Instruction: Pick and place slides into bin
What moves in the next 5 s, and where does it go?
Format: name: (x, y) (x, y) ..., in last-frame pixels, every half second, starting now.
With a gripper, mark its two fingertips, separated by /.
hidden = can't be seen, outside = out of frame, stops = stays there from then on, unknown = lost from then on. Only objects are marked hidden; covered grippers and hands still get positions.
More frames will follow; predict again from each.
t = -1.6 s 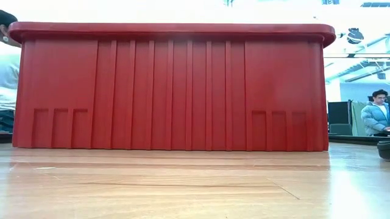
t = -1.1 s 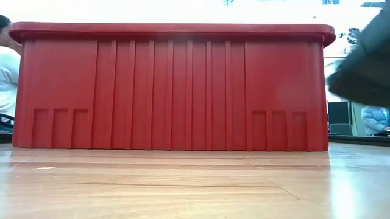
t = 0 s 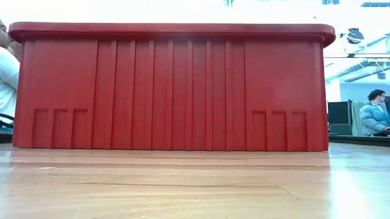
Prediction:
left gripper: outside outside outside (135, 2)/(135, 8) (137, 10)/(135, 16) (139, 14)/(137, 20) (139, 13)/(137, 18) stops
right gripper: outside outside (207, 32)/(206, 36) (216, 57)/(214, 60) (214, 77)/(213, 81) (206, 85)/(205, 89) (199, 96)/(199, 101) (195, 100)/(195, 104) (194, 100)/(195, 105) (195, 103)/(196, 107) (199, 110)/(199, 113)

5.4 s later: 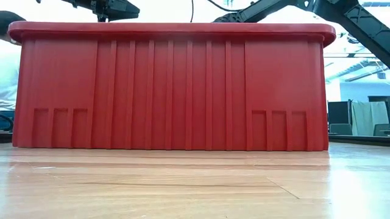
left gripper: (140, 10)/(138, 16) (140, 11)/(138, 17) (140, 12)/(138, 17) (139, 12)/(138, 17) (136, 10)/(134, 15) (122, 1)/(121, 7) (110, 1)/(110, 7) (108, 1)/(108, 7) (106, 0)/(107, 2) (108, 9)/(108, 15) (102, 12)/(103, 20)
right gripper: (201, 111)/(201, 113) (199, 110)/(199, 112) (196, 105)/(196, 107) (189, 84)/(189, 86) (186, 73)/(186, 76) (176, 49)/(176, 52) (169, 25)/(171, 30) (166, 9)/(171, 18) outside outside (300, 10)/(302, 10)

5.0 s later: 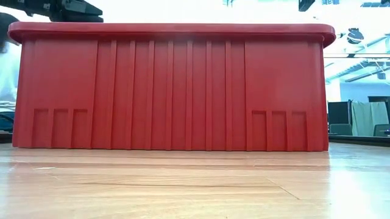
left gripper: (102, 12)/(103, 20) (100, 12)/(101, 20) (98, 13)/(100, 21) (98, 15)/(98, 21) (99, 18)/(98, 22) (93, 10)/(96, 17) (90, 5)/(95, 14) stops
right gripper: (300, 10)/(302, 10) (305, 16)/(308, 18) (311, 23)/(313, 25) (318, 26)/(320, 28) (321, 26)/(323, 29) (323, 24)/(323, 29) (325, 19)/(323, 29) (312, 10)/(315, 26) (305, 9)/(306, 25) (309, 16)/(301, 26) (310, 18)/(300, 27)

